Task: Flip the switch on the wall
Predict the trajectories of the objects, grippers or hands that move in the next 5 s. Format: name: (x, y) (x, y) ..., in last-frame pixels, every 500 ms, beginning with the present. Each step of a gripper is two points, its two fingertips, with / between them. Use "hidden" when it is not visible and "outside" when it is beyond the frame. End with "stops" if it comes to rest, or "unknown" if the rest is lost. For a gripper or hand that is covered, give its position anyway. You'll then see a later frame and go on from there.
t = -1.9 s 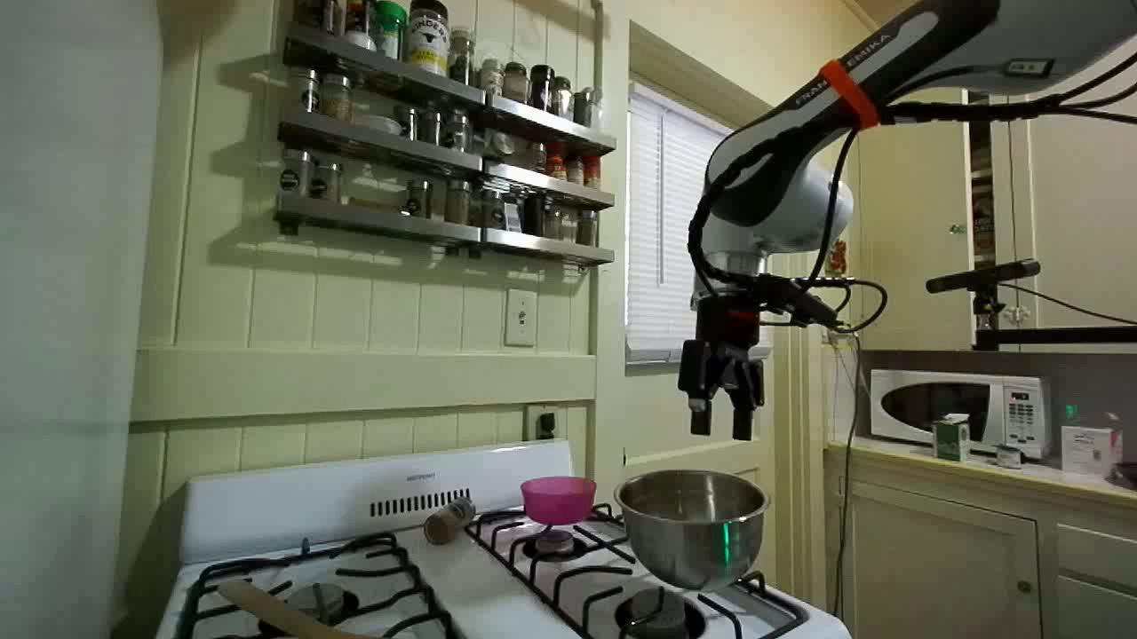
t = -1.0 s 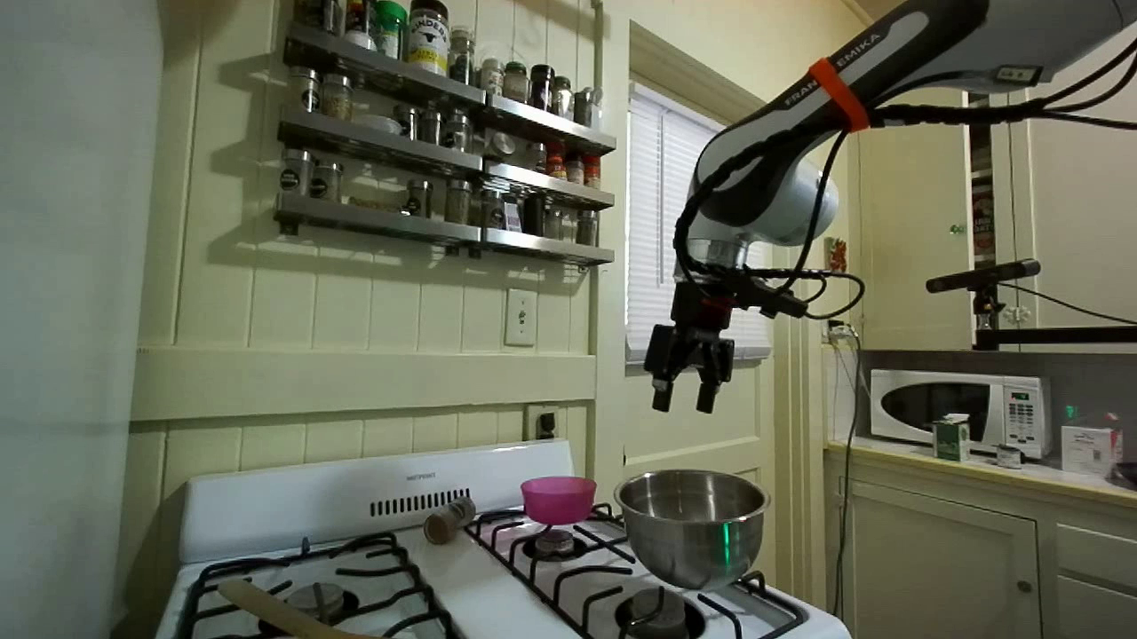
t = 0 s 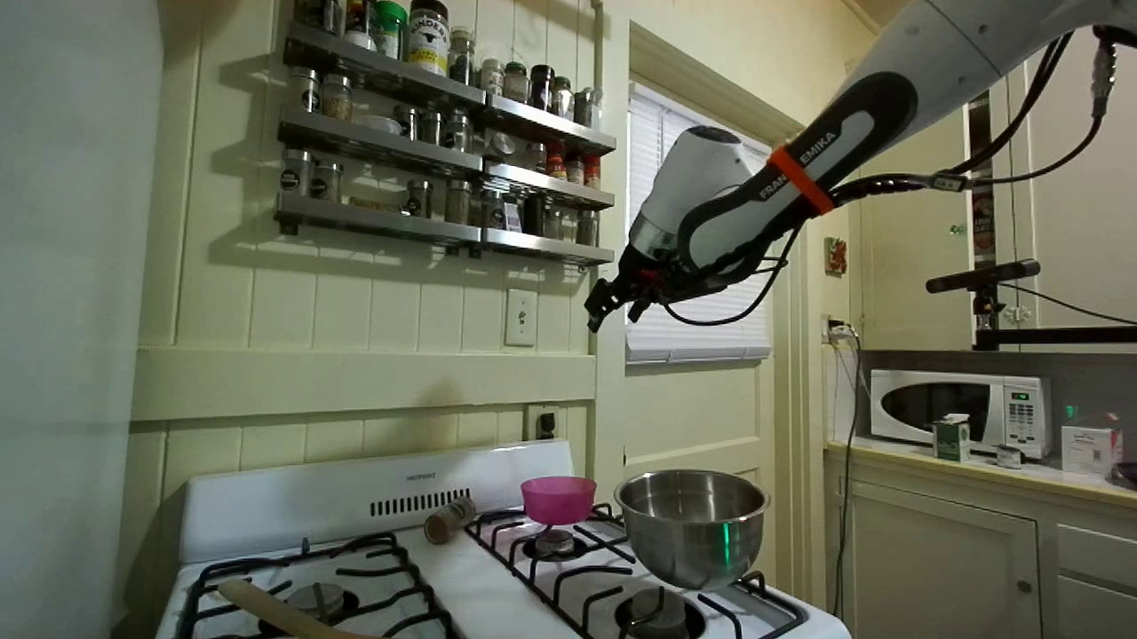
gripper: (628, 320)/(592, 330) (598, 311)/(564, 322) (593, 307)/(559, 319) (595, 284)/(560, 294) (562, 277)/(542, 280) (534, 286)/(534, 286) (523, 294)/(522, 294) (521, 301)/(520, 301) stops

